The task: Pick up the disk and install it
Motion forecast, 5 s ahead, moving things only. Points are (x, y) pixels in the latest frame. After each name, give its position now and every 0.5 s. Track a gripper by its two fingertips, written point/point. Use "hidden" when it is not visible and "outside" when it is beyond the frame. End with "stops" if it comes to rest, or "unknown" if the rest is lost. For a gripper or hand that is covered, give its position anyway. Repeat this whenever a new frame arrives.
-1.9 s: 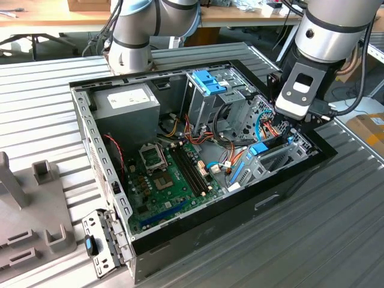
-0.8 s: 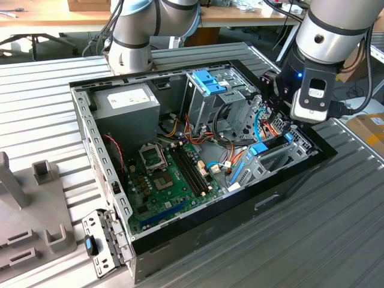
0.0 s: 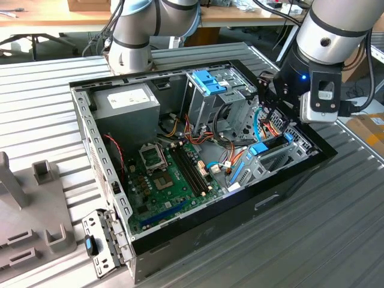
gripper: (283, 127)/(269, 120) (282, 126)/(267, 119) (280, 124)/(265, 119) (278, 123)/(263, 120) (279, 123)/(264, 120) (280, 126)/(265, 124) (281, 127)/(266, 127) (283, 129)/(268, 131) (284, 131)/(270, 133) (285, 130)/(270, 132) (286, 125)/(272, 127)

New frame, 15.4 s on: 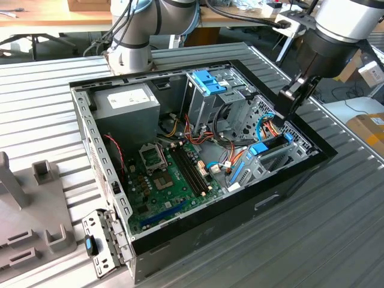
gripper: (286, 117)/(278, 124) (286, 116)/(279, 124) (285, 115)/(280, 124) (284, 115)/(280, 124) (282, 114)/(281, 124) (281, 113)/(282, 124) (281, 113)/(282, 124) (281, 111)/(283, 123) (281, 110)/(284, 122) (280, 110)/(285, 121) (278, 108)/(283, 119)

